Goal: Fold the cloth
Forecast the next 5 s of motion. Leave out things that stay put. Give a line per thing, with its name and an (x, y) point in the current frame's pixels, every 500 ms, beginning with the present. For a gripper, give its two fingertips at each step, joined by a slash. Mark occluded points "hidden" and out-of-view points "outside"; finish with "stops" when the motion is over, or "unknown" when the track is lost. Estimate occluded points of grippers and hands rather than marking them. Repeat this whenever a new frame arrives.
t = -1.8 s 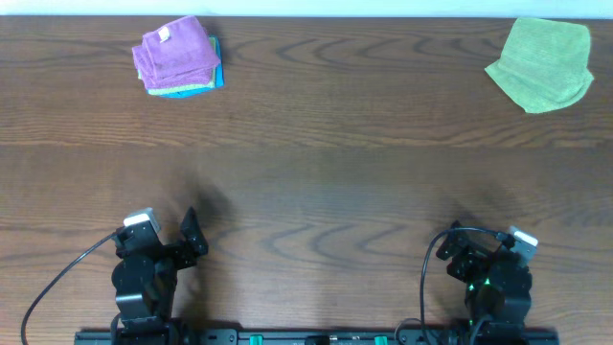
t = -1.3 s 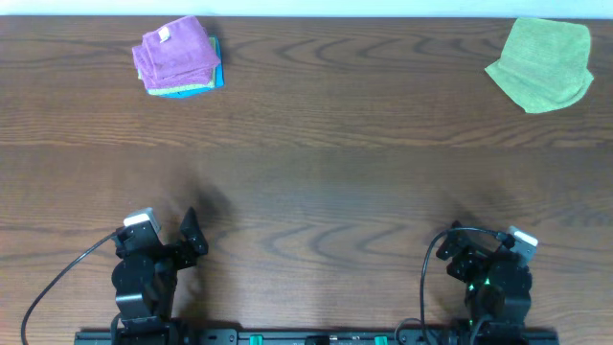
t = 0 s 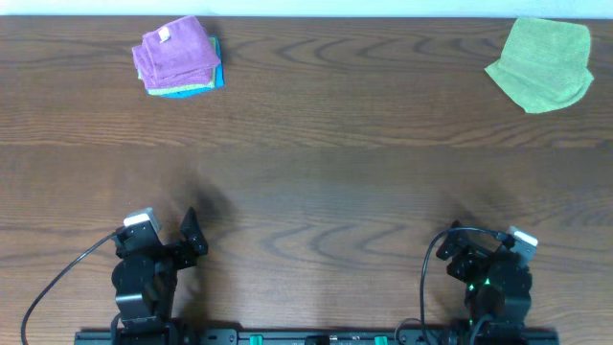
robot's right gripper: (454, 222)/(496, 243) (455, 221)/(497, 242) (460, 190)/(499, 204) (462, 186)/(504, 200) (455, 119)/(501, 134) (464, 55)/(511, 65) (509, 92)/(555, 108) (503, 84)/(540, 95) (523, 59)/(558, 71) (533, 77)/(560, 88) (529, 80)/(553, 91)

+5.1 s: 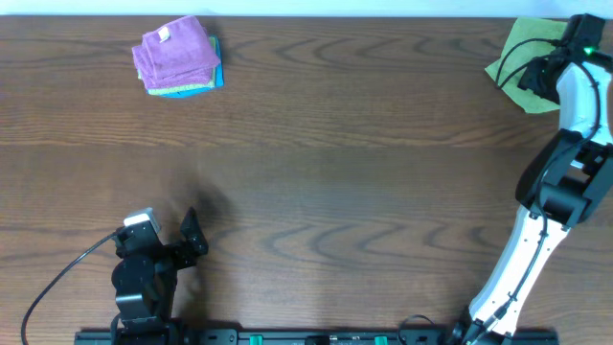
green cloth: (543, 64) (541, 65) (535, 62) (501, 63) (437, 80) (438, 138) (458, 206) (407, 175) (338, 171) stops
robot's right gripper: (527, 81)/(552, 92) (516, 90)/(539, 101) (522, 94)/(522, 94) (484, 68)/(484, 68) (447, 58)/(447, 58) (458, 90)/(458, 90) (510, 212)/(510, 212) (406, 148)/(407, 148) (383, 173)/(435, 160) (374, 177)/(404, 169) (341, 177)/(374, 167)

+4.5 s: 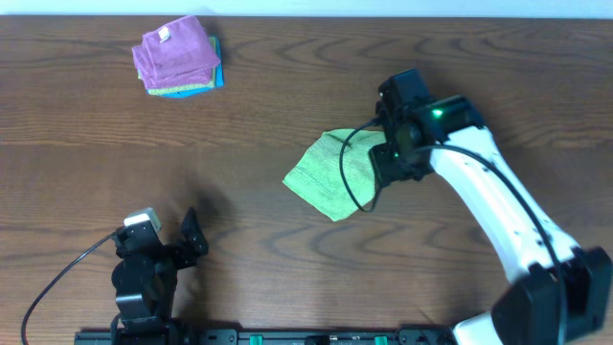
green cloth: (338, 171) (338, 171) (338, 171) (343, 167) (370, 149) (380, 143) (435, 180) (418, 180) (380, 168) (350, 158) (350, 158)
robot's right gripper: (374, 177)/(404, 169) (341, 177)/(374, 167) (337, 177)/(365, 169) (353, 175)/(353, 175) (377, 139)/(377, 139) (389, 141)/(389, 141) (462, 174)/(462, 174) (423, 184)/(423, 184) (376, 190)/(425, 176) (386, 141)/(386, 141) (361, 127)/(361, 127)

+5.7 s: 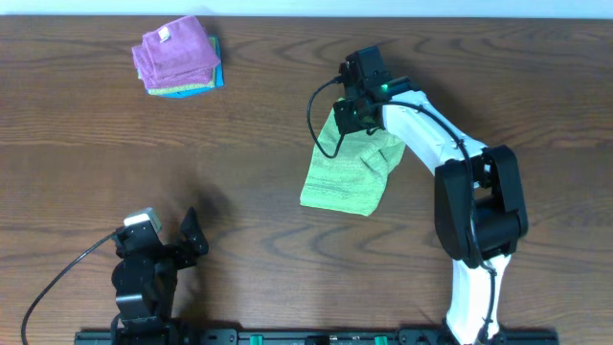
green cloth: (350, 158) (348, 159) (340, 164) (327, 172) (328, 172) (328, 172) (328, 172) (328, 172) (328, 172) (329, 172) (336, 171)
robot's right gripper: (345, 119)/(345, 119) (340, 128)/(340, 128) (306, 145)/(306, 145) (284, 165)/(284, 165) (263, 131)/(263, 131) (310, 121)/(310, 121) (378, 112)/(378, 112) (358, 138)/(358, 138) (360, 143)/(360, 143) (356, 150)/(356, 150) (368, 150)/(368, 150)

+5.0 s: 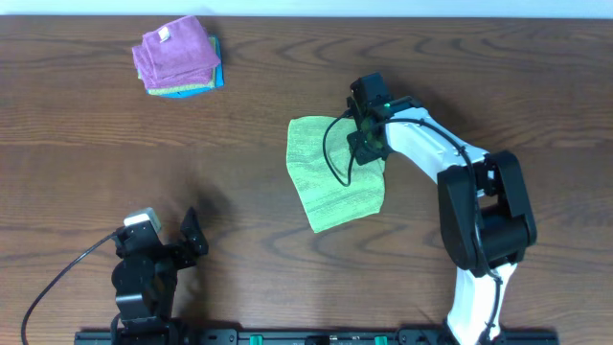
robot's left gripper: (148, 220)/(192, 209) (152, 219)/(195, 209) (197, 216)/(227, 211) (200, 209)/(227, 204) (241, 198)/(266, 189) (292, 193)/(320, 192) (274, 226)/(308, 230) (277, 231)/(314, 236) (283, 231)/(319, 233) (283, 221)/(317, 223) (295, 218)/(326, 220)
robot's right gripper: (368, 150)/(368, 150) (368, 152)/(368, 152) (367, 152)/(367, 152) (365, 153)/(365, 153) (348, 132)/(369, 124) (403, 122)/(429, 118) (441, 183)/(479, 181) (394, 209)/(422, 209) (379, 212)/(406, 213) (383, 207)/(409, 209) (393, 204)/(417, 206)

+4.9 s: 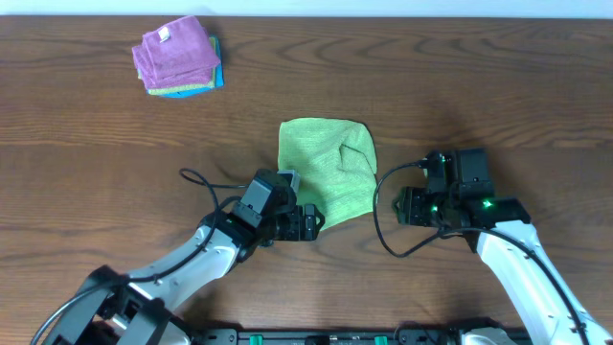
green cloth: (329, 171) (329, 171) (329, 171) (330, 172) (329, 172) (324, 173) (318, 174) (315, 173) (318, 168) (322, 163) (323, 160)
robot's left gripper: (292, 218)/(325, 220) (298, 218)/(326, 219) (310, 218)/(329, 218) (315, 219)/(332, 219) (319, 219)/(319, 219) (289, 222)/(290, 222) (267, 214)/(268, 214) (267, 214)/(268, 214) (275, 195)/(276, 195) (280, 179)/(280, 179) (282, 167)/(283, 167)
robot's right gripper: (392, 204)/(417, 206) (393, 203)/(418, 205) (412, 193)/(435, 199) (410, 193)/(431, 199) (406, 194)/(427, 199) (405, 193)/(424, 198) (389, 199)/(406, 202) (351, 217)/(367, 218) (328, 229)/(346, 228) (298, 233)/(316, 231) (297, 228)/(318, 227)

